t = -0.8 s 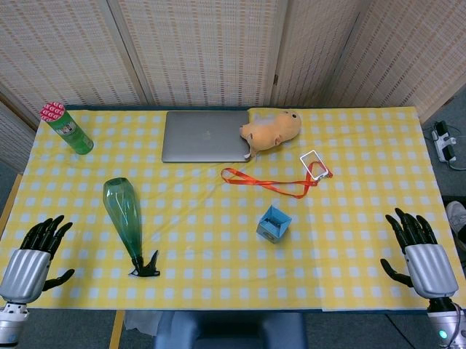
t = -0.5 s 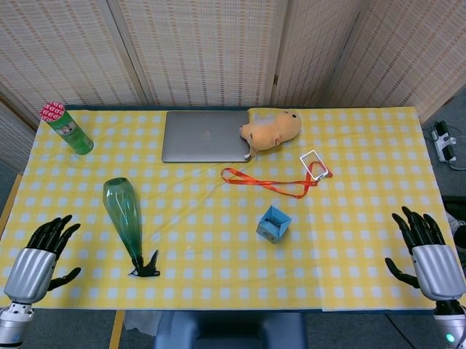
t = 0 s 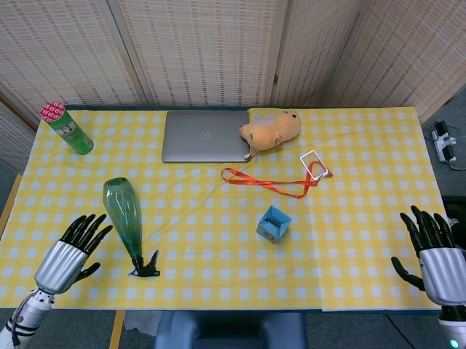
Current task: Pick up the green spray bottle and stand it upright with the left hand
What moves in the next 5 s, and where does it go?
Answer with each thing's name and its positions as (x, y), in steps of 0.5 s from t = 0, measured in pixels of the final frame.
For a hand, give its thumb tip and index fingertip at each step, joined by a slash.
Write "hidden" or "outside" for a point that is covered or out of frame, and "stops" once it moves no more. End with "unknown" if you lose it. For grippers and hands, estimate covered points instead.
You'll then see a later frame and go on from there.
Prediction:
green spray bottle: (127, 222) (127, 222) (131, 218) (135, 213) (138, 207) (138, 207) (138, 207) (138, 207) (139, 204) (140, 200) (148, 194)
left robot hand: (100, 264)/(112, 226) (121, 264)/(141, 233) (139, 257)/(155, 225) (156, 246)/(168, 212) (166, 225)/(172, 188) (166, 234)/(174, 200) (162, 233)/(169, 208) (167, 228)/(173, 209) (170, 226)/(174, 208) (171, 222)/(174, 204) (159, 216)/(164, 192)
right robot hand: (392, 257)/(401, 214) (393, 257)/(400, 213) (392, 258)/(399, 214) (390, 260)/(396, 216) (383, 264)/(387, 220) (379, 273)/(382, 227) (376, 277)/(377, 231) (380, 276)/(382, 229) (384, 276)/(387, 229) stops

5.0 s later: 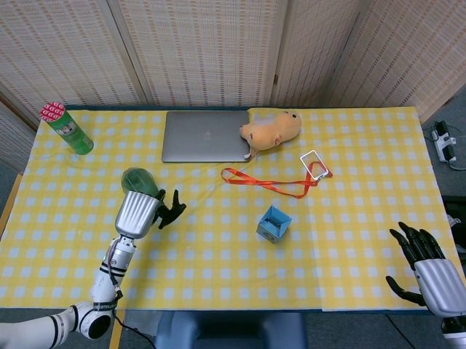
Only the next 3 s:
green spray bottle: (148, 194) (138, 196) (133, 214) (136, 212) (140, 207) (142, 203) (142, 198)
left robot hand: (159, 216)/(164, 192) (136, 212)/(128, 182) (127, 218)/(119, 185) (129, 215)/(120, 184) (134, 211)/(124, 181) (135, 209)/(124, 175) (133, 208)/(120, 167)

